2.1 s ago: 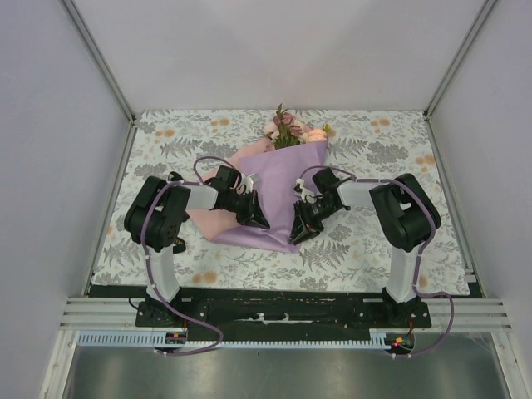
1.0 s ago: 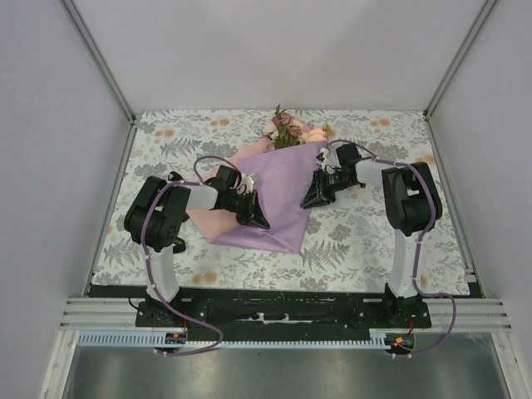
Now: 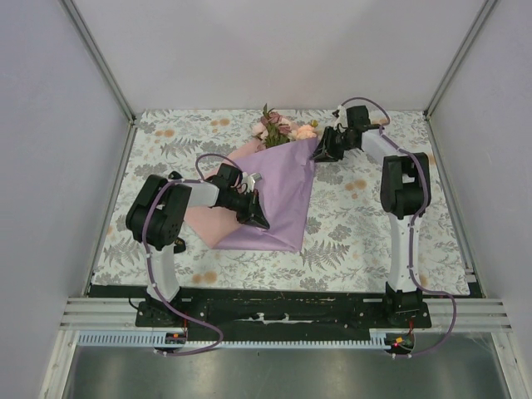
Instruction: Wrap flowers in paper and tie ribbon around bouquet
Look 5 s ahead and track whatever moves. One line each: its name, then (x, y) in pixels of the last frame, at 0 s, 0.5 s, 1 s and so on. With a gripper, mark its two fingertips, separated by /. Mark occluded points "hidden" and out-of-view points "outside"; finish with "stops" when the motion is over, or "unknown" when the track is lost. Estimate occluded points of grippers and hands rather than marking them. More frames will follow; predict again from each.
purple and pink wrapping paper: (261, 199) (261, 199) (260, 198) (260, 198) (264, 200) (266, 201) (266, 201) (267, 201) (274, 198) (279, 196) (283, 194)
robot's left gripper: (268, 227)/(268, 227) (268, 227)/(268, 227) (260, 216)/(263, 215) (257, 193)/(260, 192) (272, 196)/(274, 196) (261, 198)/(265, 198) (179, 206)/(195, 193) (202, 239)/(214, 222) (222, 213)/(230, 204) (214, 228)/(221, 216) (248, 188)/(248, 188)
robot's right gripper: (311, 159)/(315, 161) (286, 196)/(288, 197) (279, 206)/(280, 207) (279, 206)/(280, 207) (278, 197)/(280, 197) (272, 193)/(274, 193) stops

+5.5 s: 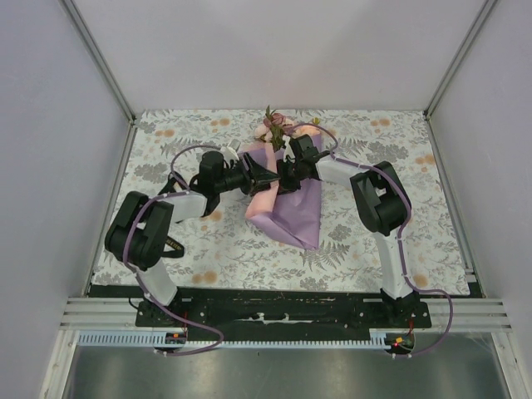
purple and pink wrapping paper: (288, 193) (272, 196) (271, 195) (268, 198) (280, 192) (289, 187) (289, 187) (294, 188) stops
robot's left gripper: (274, 183)/(278, 176) (232, 221)/(243, 208) (229, 230)/(240, 217) (230, 230)/(239, 221) (261, 202)/(261, 202) (278, 194)/(278, 194) (275, 194)/(275, 194) (294, 194)/(295, 193) (290, 199)/(304, 192) (292, 194)/(305, 187) (295, 199)/(308, 192)
robot's right gripper: (271, 194)/(273, 195) (269, 200)/(272, 201) (281, 228)/(284, 229) (280, 238)/(283, 239) (276, 239)/(278, 239) (278, 235)/(281, 235) (290, 212)/(293, 212) (293, 222)/(296, 223) (304, 196)/(317, 201) (306, 183)/(315, 191) (308, 175)/(313, 179)

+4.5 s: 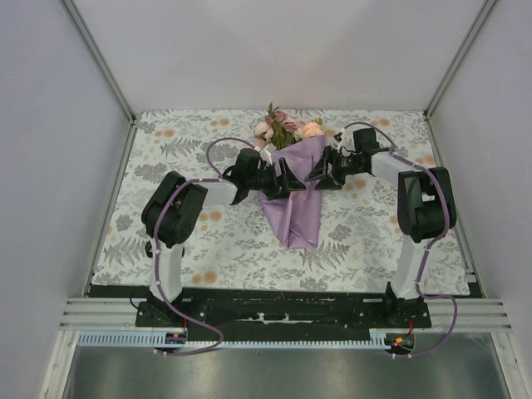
purple and pink wrapping paper: (294, 188) (294, 188) (293, 185) (293, 184) (293, 184) (292, 185) (291, 190) (292, 196) (293, 201) stops
bunch of pink flowers: (287, 136) (287, 136) (287, 136) (287, 135) (287, 135) (287, 136) (287, 139) (289, 142) (290, 146) stops
robot's left gripper: (292, 195)/(306, 188) (295, 199)/(309, 192) (284, 187)/(295, 183) (294, 220)/(300, 220) (291, 225)/(297, 226) (291, 225)/(297, 226) (281, 238)/(287, 239) (284, 242)/(292, 245) (284, 242)/(294, 246) (284, 242)/(294, 246) (278, 234)/(288, 238)
robot's right gripper: (306, 180)/(315, 187) (309, 176)/(311, 178) (312, 167)/(312, 167) (314, 167)/(314, 167) (314, 164)/(324, 170) (314, 167)/(325, 173) (316, 191)/(316, 191) (317, 192)/(324, 195) (321, 173)/(328, 176) (324, 169)/(326, 169) (333, 167)/(333, 167)

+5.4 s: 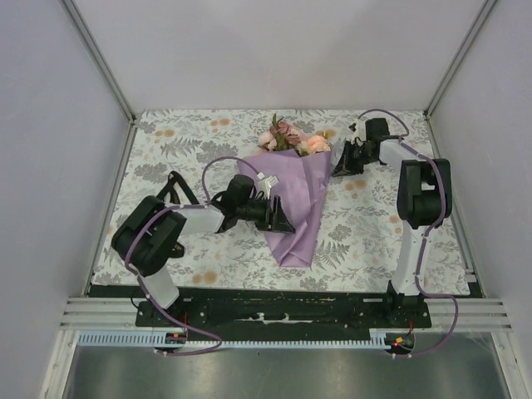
robot's left gripper: (287, 230)/(295, 231) (287, 239)/(294, 238) (287, 239)/(294, 239) (287, 239)/(294, 239) (286, 236)/(294, 237) (285, 233)/(294, 234) (291, 235)/(294, 235) (291, 235)/(293, 235) (290, 235)/(293, 235) (297, 233)/(301, 233) (298, 256)/(302, 255)
robot's right gripper: (333, 174)/(333, 174) (322, 160)/(332, 164) (310, 154)/(320, 157) (308, 162)/(319, 164) (317, 171)/(317, 171) (331, 170)/(331, 170) (332, 168)/(332, 168) (313, 151)/(326, 150) (309, 232)/(316, 233) (313, 236)/(315, 237) (313, 236)/(316, 237)

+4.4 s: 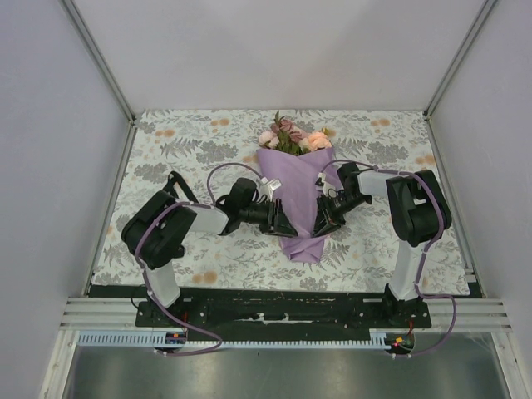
robot's left gripper: (293, 235)/(298, 234) (301, 254)/(304, 253) (296, 257)/(300, 255) (294, 255)/(299, 253) (279, 228)/(284, 224) (272, 195)/(276, 190) (259, 170)/(265, 165) (294, 201)/(296, 201) (294, 252)/(294, 252) (291, 250)/(293, 249) (310, 250)/(312, 249)

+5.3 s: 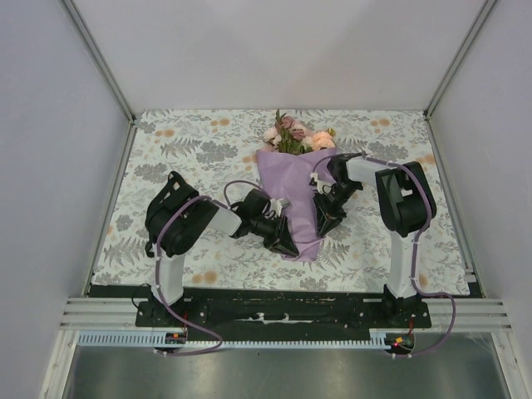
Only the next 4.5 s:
purple and pink wrapping paper: (297, 197) (297, 192) (297, 191) (297, 191) (296, 191) (301, 188) (307, 184) (307, 177) (307, 172) (307, 171)
bunch of pink flowers: (297, 143) (297, 137) (297, 136) (297, 136) (295, 137) (303, 134) (310, 131) (312, 125) (313, 121) (313, 119)
black ribbon: (168, 216) (168, 216) (168, 216) (168, 216) (168, 216) (168, 216) (168, 216) (175, 220) (199, 227) (247, 239)
robot's left gripper: (295, 255)/(297, 254) (295, 245)/(297, 244) (294, 244)/(297, 244) (294, 244)/(297, 244) (291, 238)/(297, 239) (197, 177)/(210, 184) (190, 198)/(196, 212) (204, 214)/(204, 214) (293, 253)/(293, 253) (392, 223)/(383, 247)
robot's right gripper: (318, 235)/(321, 235) (315, 217)/(322, 217) (326, 186)/(340, 191) (317, 182)/(326, 189) (318, 186)/(318, 186) (324, 177)/(324, 177) (330, 177)/(330, 177) (329, 172)/(329, 172) (327, 164)/(327, 164) (326, 163)/(326, 163)

